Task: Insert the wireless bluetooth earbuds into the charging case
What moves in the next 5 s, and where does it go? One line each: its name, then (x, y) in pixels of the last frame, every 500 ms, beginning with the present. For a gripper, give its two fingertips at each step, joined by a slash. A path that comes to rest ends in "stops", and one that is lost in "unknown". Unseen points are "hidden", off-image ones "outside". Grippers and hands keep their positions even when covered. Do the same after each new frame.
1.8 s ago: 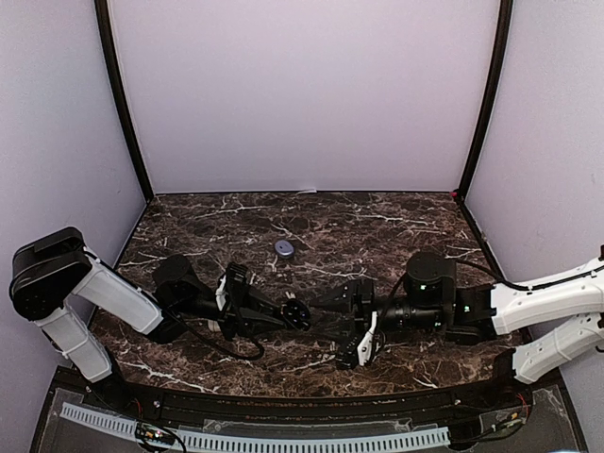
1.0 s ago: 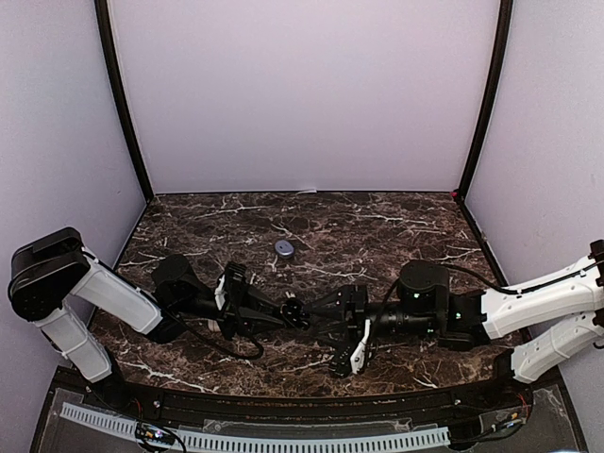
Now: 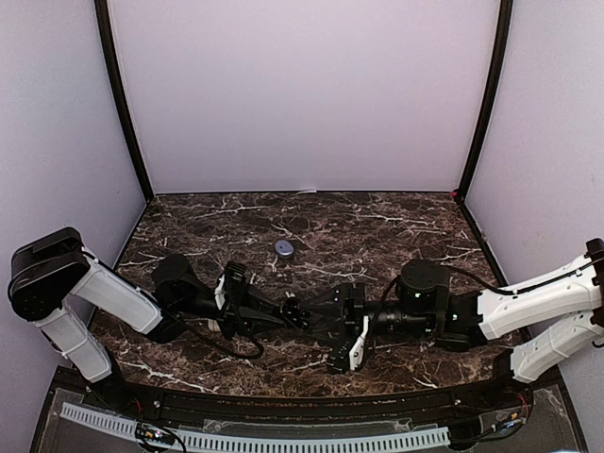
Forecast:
black charging case: (295, 313) (294, 311) (294, 308) (301, 316) (312, 323) (323, 330) (324, 318) (320, 305) stops
robot's left gripper: (287, 312)/(284, 322) (287, 311)/(284, 321) (286, 309)/(283, 319) (292, 314)/(289, 323) (311, 324)/(309, 332) (316, 325)/(314, 334) (314, 316)/(310, 323) (313, 305)/(308, 311) stops
robot's right gripper: (305, 333)/(300, 308) (300, 332)/(296, 305) (296, 330)/(292, 301) (311, 339)/(305, 298) (350, 339)/(346, 310) (343, 350)/(337, 332) (342, 328)/(339, 310) (337, 313)/(336, 300) (336, 318)/(333, 304) (332, 323)/(329, 311) (330, 318)/(329, 311)

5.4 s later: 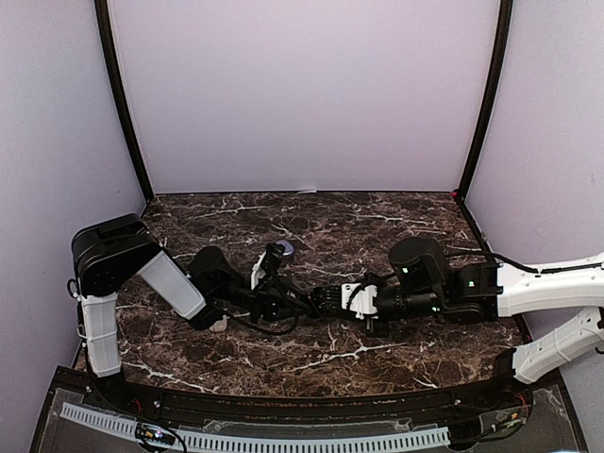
black charging case: (321, 302) (319, 298) (319, 300) (317, 301) (315, 301) (309, 300) (282, 270) (221, 245) (197, 262) (205, 278) (206, 279)
robot's left gripper: (312, 302)/(309, 309) (312, 299)/(309, 305) (312, 300)/(309, 307) (308, 303)/(306, 310) (305, 301)/(302, 308) (305, 301)/(302, 308) (279, 273)/(278, 277) (199, 232)/(204, 231) (198, 273)/(201, 269) (187, 283)/(205, 264) (211, 247)/(239, 246)
robot's right gripper: (329, 316)/(329, 310) (326, 309)/(327, 304) (318, 302)/(321, 297) (321, 290)/(329, 278) (342, 273)/(342, 272) (310, 292)/(310, 292) (341, 276)/(342, 275) (361, 269)/(362, 269) (349, 272)/(349, 272) (346, 269)/(347, 269) (356, 264)/(388, 248)

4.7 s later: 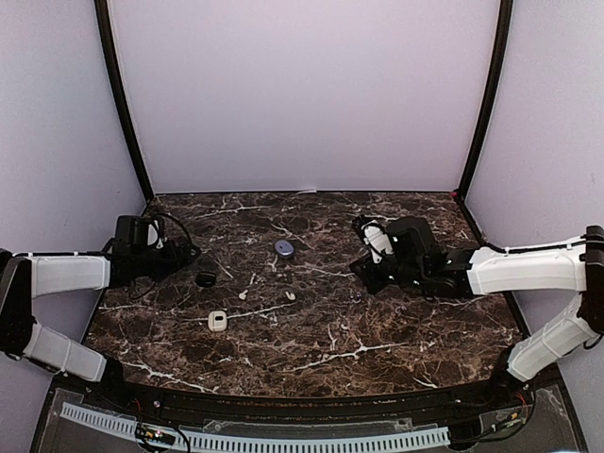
robot's left gripper: (178, 265)/(201, 252) (232, 243)/(259, 248) (264, 238)/(286, 252) (272, 243)/(292, 261) (274, 246)/(289, 261) (273, 254)/(285, 267) (268, 232)/(294, 240) (272, 240)/(302, 247) (271, 244)/(298, 251) (276, 246)/(293, 251) (280, 266)/(296, 269)
robot's right gripper: (351, 266)/(359, 261) (366, 268)/(397, 254) (370, 272)/(400, 258) (371, 268)/(401, 254) (370, 268)/(400, 255) (366, 266)/(393, 252) (365, 267)/(393, 253) (365, 267)/(393, 253) (366, 269)/(394, 254) (367, 269)/(395, 255) (364, 272)/(389, 256)

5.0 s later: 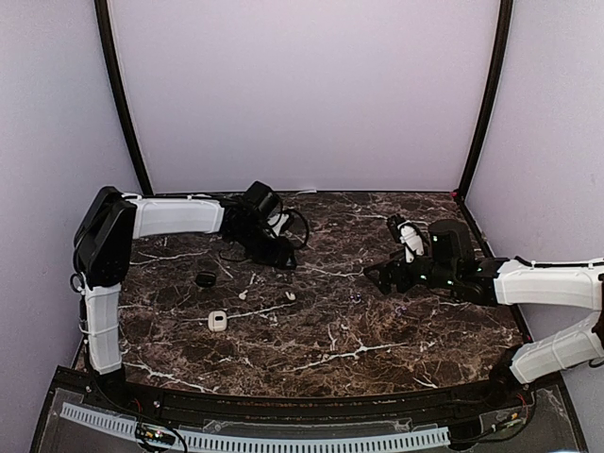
purple charging case: (286, 260) (299, 292) (305, 298) (306, 302) (306, 306) (312, 307) (319, 305) (315, 304) (311, 303) stops
robot's left gripper: (278, 265)/(294, 268) (298, 300)/(306, 298) (306, 303)/(310, 300) (309, 310)/(312, 309) (310, 315)/(313, 314) (305, 298)/(308, 303) (248, 256)/(260, 279) (275, 294)/(278, 322) (300, 298)/(301, 323) (303, 298)/(303, 320) (305, 302)/(305, 314)
robot's right gripper: (365, 271)/(391, 256) (357, 311)/(371, 271) (327, 315)/(327, 282) (318, 314)/(315, 292) (315, 316)/(312, 304) (314, 310)/(312, 298) (330, 312)/(330, 301) (331, 309)/(332, 299) (320, 310)/(321, 301) (316, 308)/(316, 298) (314, 307)/(314, 297)

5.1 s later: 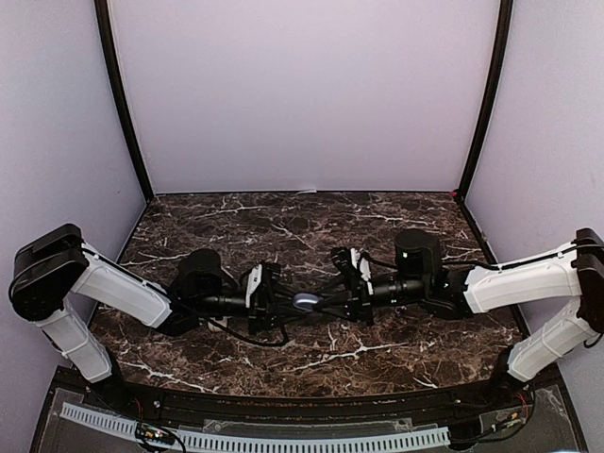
purple charging case: (306, 302) (308, 305) (309, 309) (310, 313) (308, 314) (297, 312) (288, 306) (282, 307) stops
purple earbud: hidden hidden hidden hidden hidden (356, 297) (356, 297) (356, 297) (355, 298) (349, 302) (343, 306)
robot's left gripper: (305, 302)/(305, 314) (305, 305)/(305, 317) (305, 312)/(304, 324) (304, 318)/(302, 330) (304, 317)/(301, 329) (291, 315)/(290, 327) (283, 312)/(282, 323) (276, 310)/(275, 321) stops
robot's right gripper: (314, 309)/(314, 296) (311, 321)/(312, 286) (309, 316)/(313, 281) (314, 299)/(323, 265) (320, 298)/(331, 266) (361, 286)/(386, 273) (369, 299)/(378, 298) (367, 297)/(373, 296) (361, 292)/(361, 292) (341, 291)/(342, 291) (336, 296)/(338, 295)

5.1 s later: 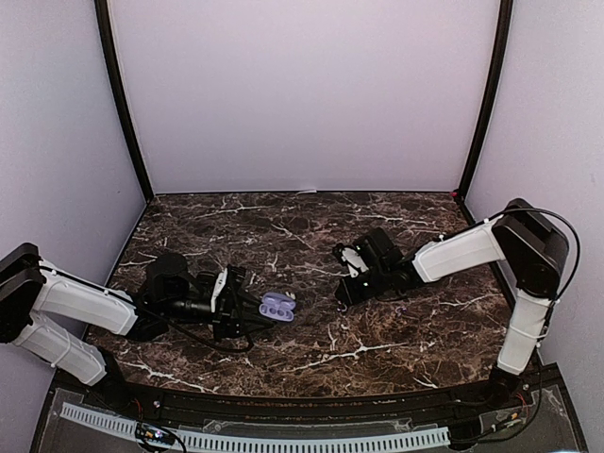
purple earbud: (342, 307) (342, 308) (340, 308) (338, 308) (336, 309) (334, 309) (332, 310) (327, 310) (322, 307) (317, 300) (312, 294)
robot's right gripper: (336, 295)/(338, 295) (346, 297)/(350, 296) (346, 304)/(351, 303) (342, 304)/(347, 303) (338, 304)/(343, 303) (335, 305)/(341, 304) (331, 306)/(337, 305) (328, 309)/(333, 308) (325, 305)/(325, 305) (325, 302)/(325, 301) (317, 297)/(317, 297)

